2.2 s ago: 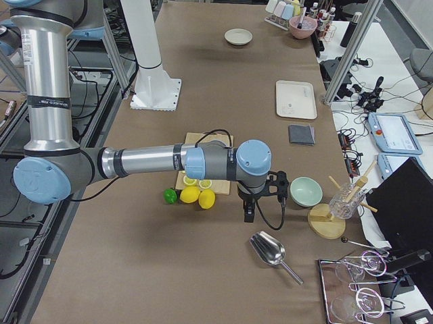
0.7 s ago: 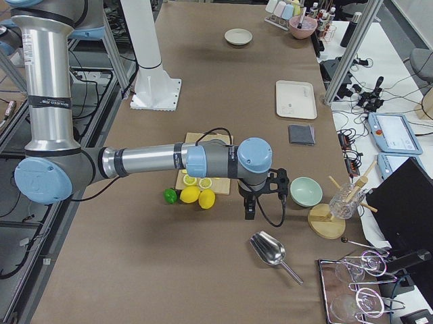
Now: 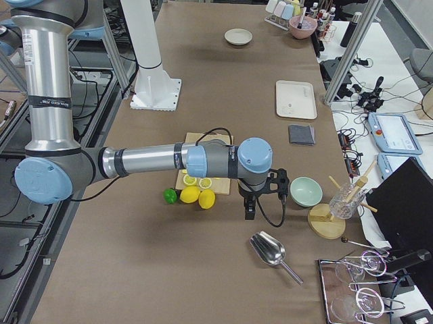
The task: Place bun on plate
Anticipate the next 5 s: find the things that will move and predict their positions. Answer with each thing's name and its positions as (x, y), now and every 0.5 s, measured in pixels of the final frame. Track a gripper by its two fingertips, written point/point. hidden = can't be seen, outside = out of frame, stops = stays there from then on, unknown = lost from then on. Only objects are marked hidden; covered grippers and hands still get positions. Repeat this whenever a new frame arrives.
robot's left gripper: outside outside outside outside outside outside (249, 6)/(249, 10) (246, 24)/(246, 28) (244, 30)/(243, 33) stops

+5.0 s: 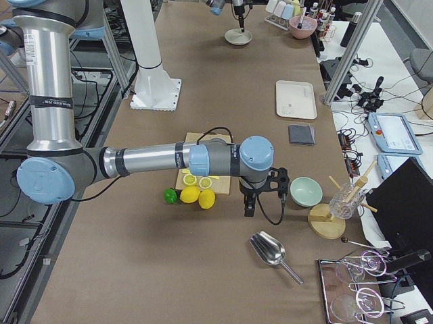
round cream plate: (238, 36) (239, 35) (240, 34) (252, 30) (258, 39) (260, 53) (251, 74) (241, 89) (238, 92) stops
robot's left gripper: (242, 30)/(242, 33) (240, 32)/(240, 32) (240, 29)/(240, 29) (250, 25)/(250, 25) (257, 30)/(257, 30) (258, 45)/(258, 45) (246, 67)/(247, 67) (234, 81)/(234, 81) (231, 84)/(231, 84) (231, 81)/(233, 84) (236, 73)/(240, 79)
robot's right gripper: (249, 187)/(248, 211) (249, 187)/(248, 211) (251, 185)/(250, 209) (256, 174)/(257, 197) (258, 150)/(260, 169) (250, 137)/(251, 155) (241, 134)/(240, 152) (236, 130)/(234, 147) (230, 127)/(228, 144) (224, 131)/(222, 146) (214, 138)/(211, 153)

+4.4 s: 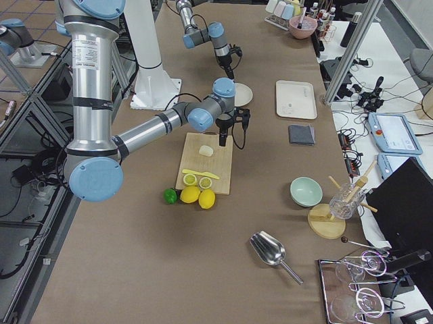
pale bun: (206, 151) (206, 151) (206, 151) (206, 151) (215, 132) (223, 112) (230, 96) (232, 95) stops
robot's left gripper: (231, 82)/(232, 85) (235, 74)/(239, 79) (237, 72)/(241, 77) (238, 72)/(242, 77) (247, 63)/(251, 68) (263, 40)/(266, 45) (273, 20)/(274, 27) (273, 16)/(275, 23) stops
robot's right gripper: (226, 130)/(224, 146) (215, 137)/(213, 152) (208, 142)/(205, 156) (207, 147)/(205, 157) (214, 142)/(213, 144) (224, 117)/(223, 119) (233, 93)/(232, 94) (237, 92)/(237, 93) (235, 95)/(235, 96) (234, 92)/(234, 98) (236, 86)/(236, 97)

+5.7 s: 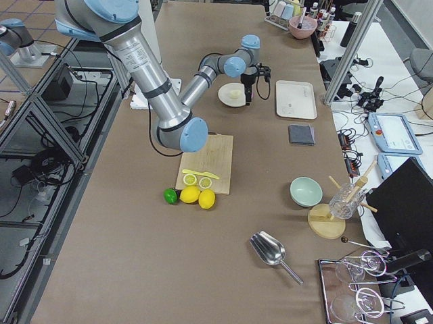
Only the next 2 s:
robot's left gripper: (267, 9)/(267, 16) outside outside stops
robot's right gripper: (246, 94)/(247, 106) (246, 129)/(250, 145) (237, 176)/(241, 197) (226, 195)/(228, 219) (226, 197)/(227, 221)

